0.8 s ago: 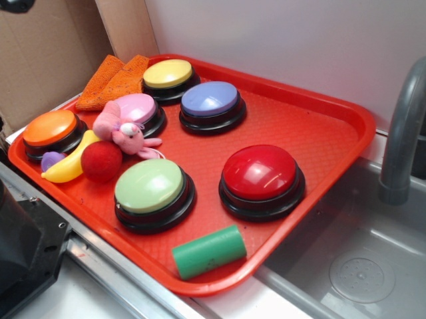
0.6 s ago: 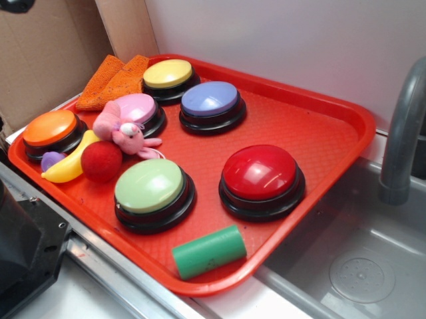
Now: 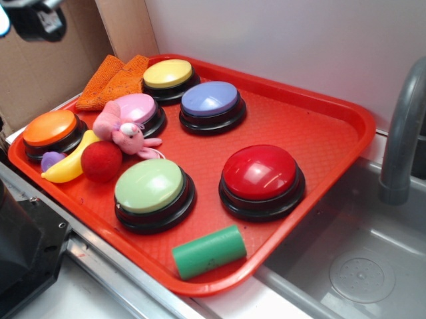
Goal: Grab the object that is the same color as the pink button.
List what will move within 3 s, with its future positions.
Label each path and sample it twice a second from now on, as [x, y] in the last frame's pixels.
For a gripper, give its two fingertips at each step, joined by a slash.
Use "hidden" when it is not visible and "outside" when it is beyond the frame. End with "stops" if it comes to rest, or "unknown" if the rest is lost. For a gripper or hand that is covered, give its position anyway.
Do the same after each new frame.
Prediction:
pink plush bunny: [124, 132] [124, 132] [124, 132] [126, 134] [124, 138] [120, 139] [118, 124]
red plush strawberry: [102, 160] [102, 160] [102, 160] [104, 161] [101, 165] [98, 167] [98, 167]
robot's right gripper: [4, 37]/[50, 39] [45, 86]/[95, 83] [76, 113]/[124, 111] [99, 126]/[145, 126] [101, 132]/[141, 132] [100, 132]/[123, 132] [97, 118]/[116, 118]

